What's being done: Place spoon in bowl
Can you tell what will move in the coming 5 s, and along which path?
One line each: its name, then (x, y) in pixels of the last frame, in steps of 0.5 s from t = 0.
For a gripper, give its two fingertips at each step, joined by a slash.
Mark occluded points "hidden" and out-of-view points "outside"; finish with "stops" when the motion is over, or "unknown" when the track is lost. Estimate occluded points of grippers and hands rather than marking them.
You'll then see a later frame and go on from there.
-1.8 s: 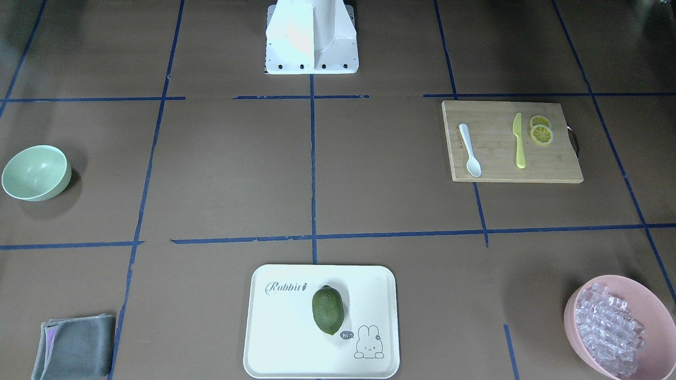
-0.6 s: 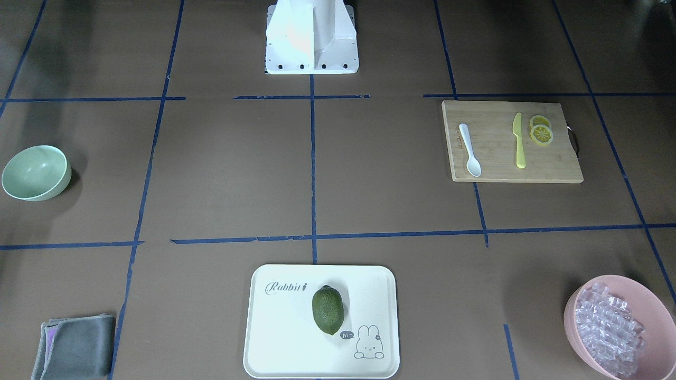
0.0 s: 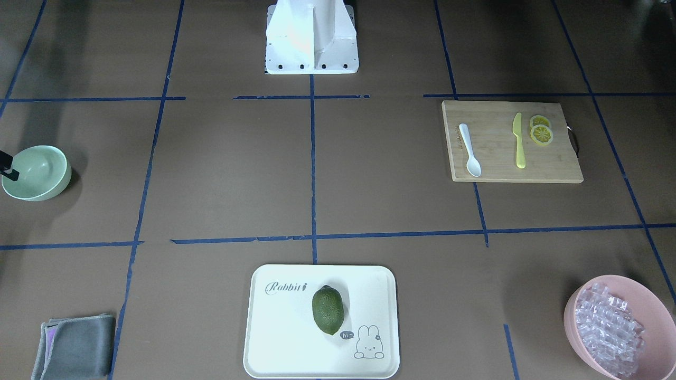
mint green bowl: (37, 173) (36, 172) (53, 169) (112, 162) (214, 159) (275, 153) (293, 152) (310, 151) stops
robot's right gripper: (3, 186)/outside outside (1, 183)/outside (81, 172)/(79, 172) (194, 168)/(193, 168) (276, 148)/(274, 148) (290, 149)/(288, 149) (295, 149)/(287, 149) (298, 149)/(265, 149) (220, 174)/(174, 178) (72, 187)/(18, 202)

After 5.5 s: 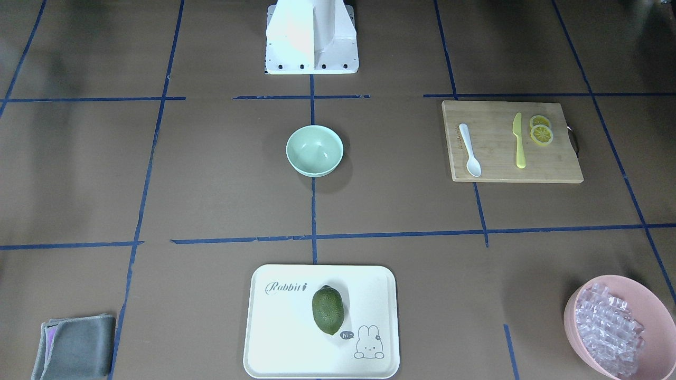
white plastic spoon: (470, 152) (470, 152) (470, 152) (470, 152) (470, 152) (470, 152) (471, 152) (472, 153) (469, 153) (461, 152) (412, 152)
robot's left gripper: outside outside/(675, 155) (618, 172)/(580, 166) (544, 168)/(509, 167) (509, 161)/(475, 161) (497, 153)/(463, 152) (488, 150)/(456, 148) (476, 151)/(458, 150) (470, 151)/(462, 150) (464, 149)/(457, 149) (415, 152)/(409, 150)

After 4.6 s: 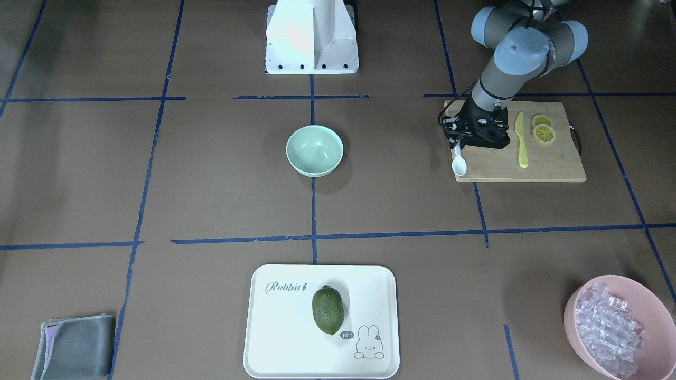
white plastic spoon: (458, 152) (395, 152) (367, 149) (344, 146) (322, 143) stops
robot's left gripper: (457, 150)/(450, 149) (396, 151)/(389, 150) (343, 146)/(336, 144) (314, 141)/(308, 139) (323, 137)/(295, 128) (341, 133)/(305, 123) (420, 147)/(383, 136) (547, 163)/(505, 154) outside/(633, 135) outside outside

